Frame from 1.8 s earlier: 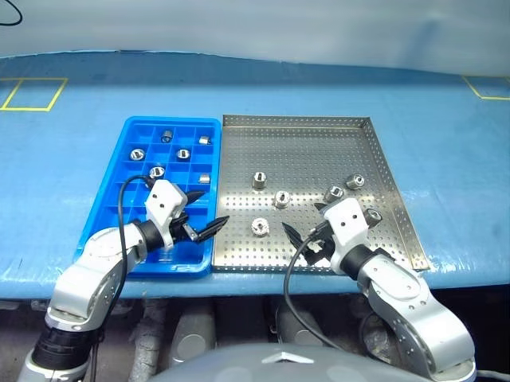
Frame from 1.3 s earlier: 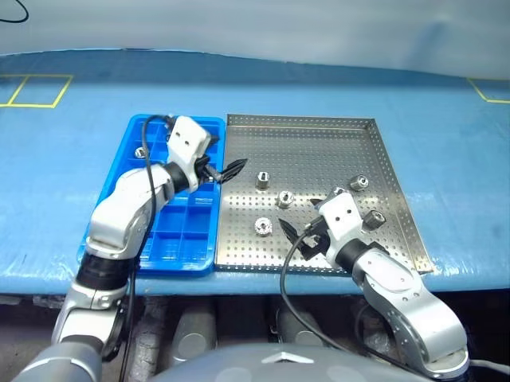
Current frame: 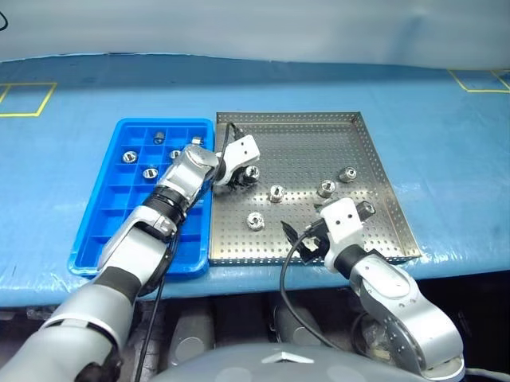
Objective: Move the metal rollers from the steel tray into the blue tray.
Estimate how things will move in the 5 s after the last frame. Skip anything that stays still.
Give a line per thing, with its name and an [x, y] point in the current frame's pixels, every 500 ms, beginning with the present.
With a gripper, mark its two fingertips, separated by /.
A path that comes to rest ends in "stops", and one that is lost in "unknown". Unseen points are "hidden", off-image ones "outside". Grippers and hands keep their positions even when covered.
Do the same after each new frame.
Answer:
metal roller: [251, 174] [198, 159] [156, 159] [150, 185] [149, 205] hidden hidden hidden hidden hidden [161, 210]
metal roller: [255, 221] [261, 223] [265, 224] hidden [266, 224] [260, 223] [254, 223] [250, 223] [250, 203] [209, 175] [132, 181]
metal roller: [276, 194] [282, 196] [287, 197] hidden hidden hidden [272, 194] [270, 194] [270, 194] [280, 196] [297, 199]
metal roller: [347, 175] [356, 179] [365, 184] [370, 187] [366, 185] [356, 181] [347, 176] [341, 174] [341, 174] [353, 179] [374, 189]
metal roller: [326, 189] [334, 193] [342, 197] [346, 199] [343, 197] [334, 194] [325, 190] [320, 188] [320, 188] [331, 192] [350, 201]
metal roller: [364, 211] [372, 216] [380, 222] [384, 225] [381, 223] [372, 218] [363, 212] [358, 209] [358, 209] [368, 216] [387, 228]
left gripper: [252, 167]/[254, 180] [192, 156]/[207, 162] [145, 160]/[169, 161] [139, 187]/[163, 187] [148, 206]/[170, 209] [197, 199]/[212, 214] [246, 192]/[255, 220] [257, 207]/[260, 233] [249, 193]/[255, 209] [201, 169]/[217, 178] [121, 183]/[143, 181]
right gripper: [281, 221]/[314, 205] [265, 212]/[296, 192] [242, 210]/[272, 185] [228, 219]/[254, 191] [233, 223]/[260, 196] [256, 231]/[285, 207] [279, 238]/[310, 217] [287, 236]/[320, 217] [283, 228]/[315, 209] [251, 219]/[281, 196] [205, 215]/[230, 185]

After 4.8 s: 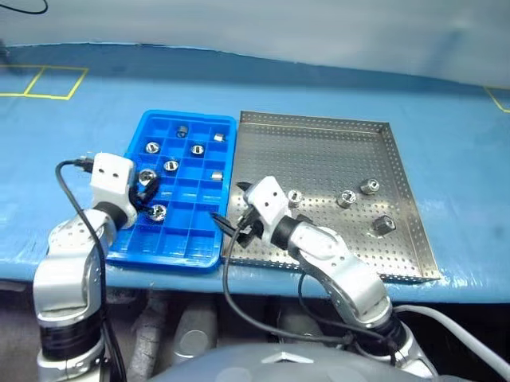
metal roller: [157, 213] [161, 210] [157, 212] [147, 215] [131, 224] [126, 227] [127, 226] hidden [166, 204] stops
metal roller: [147, 178] [128, 184] [137, 188] hidden [116, 198] [110, 201] [112, 200] hidden [155, 177] stops
metal roller: [294, 199] [297, 200] [293, 199] [289, 198] [275, 194] [269, 189] [265, 165] [168, 164] [127, 213] [120, 225] [131, 225]
metal roller: [370, 187] [374, 189] [369, 187] [364, 184] [347, 176] [341, 174] [343, 174] [368, 186] [386, 197] stops
metal roller: [346, 199] [350, 201] [345, 199] [341, 197] [325, 190] [321, 188] [322, 189] [345, 199] [361, 207] stops
metal roller: [384, 225] [387, 229] [384, 225] [379, 223] [363, 213] [358, 209] [360, 210] [382, 224] [398, 236] stops
left gripper: [135, 179]/[159, 178] [118, 186]/[140, 183] [127, 189]/[150, 185] [178, 155]/[208, 163] [280, 169]/[290, 196] [271, 179]/[279, 204] [258, 158]/[274, 171] [156, 165]/[181, 166] [116, 213]/[142, 212] [109, 225]/[133, 224] [133, 200]/[168, 204]
right gripper: [210, 213]/[237, 184] [202, 217]/[228, 187] [204, 220]/[229, 191] [224, 223]/[252, 196] [266, 230]/[297, 210] [267, 226]/[298, 207] [257, 219]/[288, 198] [203, 216]/[228, 185] [181, 230]/[202, 193] [180, 232]/[200, 196] [195, 227]/[218, 194]

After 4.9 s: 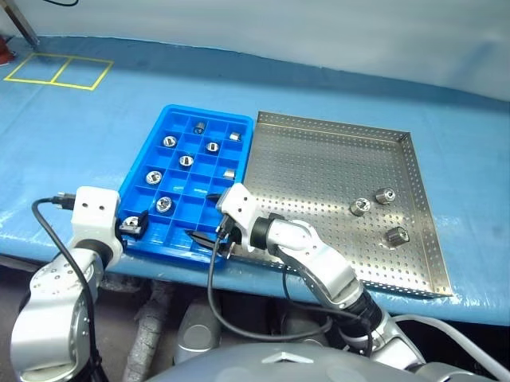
metal roller: [164, 205] hidden [122, 229] [124, 228] [125, 228] [126, 228] [127, 228] [127, 228] [128, 228] stops
metal roller: [154, 177] hidden [106, 204] [108, 203] [109, 202] [110, 202] [111, 202] [111, 202] [112, 202] stops
metal roller: [131, 225] hidden [91, 258] [93, 257] [94, 257] [95, 257] [96, 256] [96, 256] [97, 256] stops
metal roller: [385, 197] [376, 190] [338, 173] [339, 173] [340, 173] [341, 173] hidden hidden hidden hidden hidden
metal roller: [360, 207] [351, 202] [317, 188] [319, 187] [320, 188] [321, 189] [322, 189] stops
metal roller: [397, 236] [389, 230] [354, 208] [359, 207] hidden hidden hidden hidden hidden hidden hidden
left gripper: [110, 212]/[147, 211] [223, 151]/[248, 178] [289, 180]/[301, 216] [285, 193]/[300, 228] [285, 194]/[301, 228] [284, 195]/[300, 228] stops
right gripper: [185, 231]/[206, 197] [237, 212]/[265, 185] [324, 194]/[360, 189] [345, 187]/[381, 187] [341, 170]/[373, 173] [336, 163]/[366, 167] [338, 164]/[363, 168] [339, 167]/[360, 170] [337, 164]/[359, 169] [330, 162]/[359, 169] [337, 165]/[360, 171]

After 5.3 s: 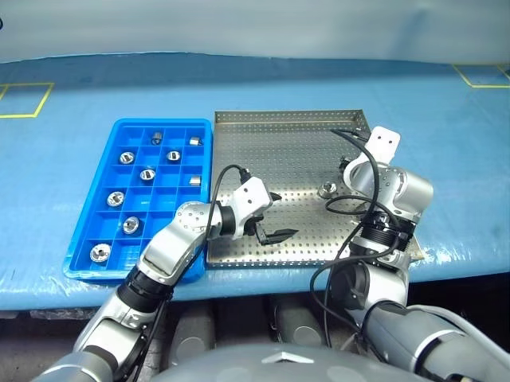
metal roller: [131, 225] [131, 225] hidden [156, 209] [159, 208] [160, 207] [147, 215] hidden hidden [137, 221] [138, 221]
metal roller: [116, 199] [116, 198] [125, 193] [144, 183] [148, 181] [148, 181] [132, 189] [119, 197] [117, 198] [119, 196] [121, 195]
metal roller: [100, 253] [100, 252] [104, 249] hidden hidden [130, 226] hidden [99, 251] [100, 251] [102, 250] [105, 247]
metal roller: hidden hidden [254, 149] [202, 169] [198, 179] [195, 187] hidden [167, 197] [168, 196] [169, 195] [172, 194]
metal roller: [327, 190] [327, 189] hidden [354, 202] [357, 204] [359, 205] [333, 194] [331, 192] [330, 190] [328, 189] [284, 174]
metal roller: hidden hidden [376, 218] [392, 231] [396, 233] [397, 234] hidden hidden hidden [371, 214] [373, 216]
left gripper: [282, 198]/[299, 231] [276, 193]/[294, 226] [231, 180]/[256, 212] [163, 198]/[198, 221] [164, 205]/[197, 229] [177, 203]/[208, 228] [209, 190]/[236, 217] [232, 188]/[255, 218] [241, 190]/[262, 221] [241, 192]/[262, 223] [223, 198]/[247, 226]
right gripper: [343, 167]/[362, 173] [321, 155]/[340, 157] [243, 148]/[262, 144] [190, 174]/[208, 163] [186, 186]/[204, 173] [217, 166]/[240, 153] [299, 163]/[330, 158] [328, 185]/[360, 182] [318, 186]/[350, 183] [316, 186]/[341, 183] [274, 178]/[293, 170]

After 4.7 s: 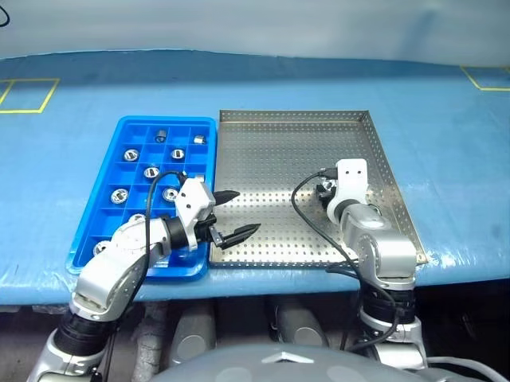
metal roller: [137, 221] [139, 220] [150, 215] [159, 210] [161, 209] hidden [139, 221] [135, 223] [135, 223] [139, 221] [148, 216]
metal roller: [120, 196] [123, 194] [134, 188] [145, 182] [146, 181] [138, 187] [124, 194] [117, 198] [117, 198] [122, 195] [132, 189]
metal roller: [103, 249] [106, 246] hidden hidden hidden [117, 238] [106, 246] [100, 251] [100, 252] [105, 248] [113, 241]
metal roller: [170, 194] [174, 193] [184, 191] [193, 188] [194, 187] [187, 190] [173, 193] [168, 195] [168, 196] hidden hidden
metal roller: [328, 188] [255, 166] [228, 186] [206, 204] [211, 214] [207, 218] hidden hidden hidden hidden hidden
metal roller: [371, 214] [375, 217] [384, 225] [392, 231] [394, 232] [387, 226] [375, 216] [369, 213] [369, 212] [326, 211] [255, 217]
left gripper: [241, 193]/[261, 224] [211, 201]/[237, 227] [190, 209]/[219, 233] [175, 214]/[206, 238] [181, 210]/[213, 235] [199, 203]/[227, 231] [232, 196]/[254, 229] [247, 200]/[266, 236] [250, 201]/[269, 237] [227, 212]/[249, 246] [191, 231]/[219, 262]
right gripper: [318, 187]/[337, 184] [245, 172]/[263, 160] [218, 194]/[235, 181] [197, 213]/[214, 199] [191, 218]/[211, 198] [262, 182]/[291, 169] [341, 191]/[375, 192] [356, 203]/[383, 207] [359, 205]/[380, 210] [315, 208]/[335, 208] [242, 221]/[262, 213]

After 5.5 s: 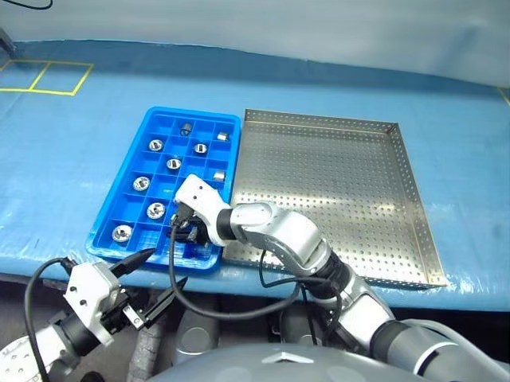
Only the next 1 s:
metal roller: [183, 224] [176, 239] [172, 243]
left gripper: [155, 249]/[188, 277] [154, 247]/[186, 275] [162, 235]/[193, 269]
right gripper: [168, 234]/[188, 218] [161, 248]/[181, 232] [168, 225]/[189, 205]

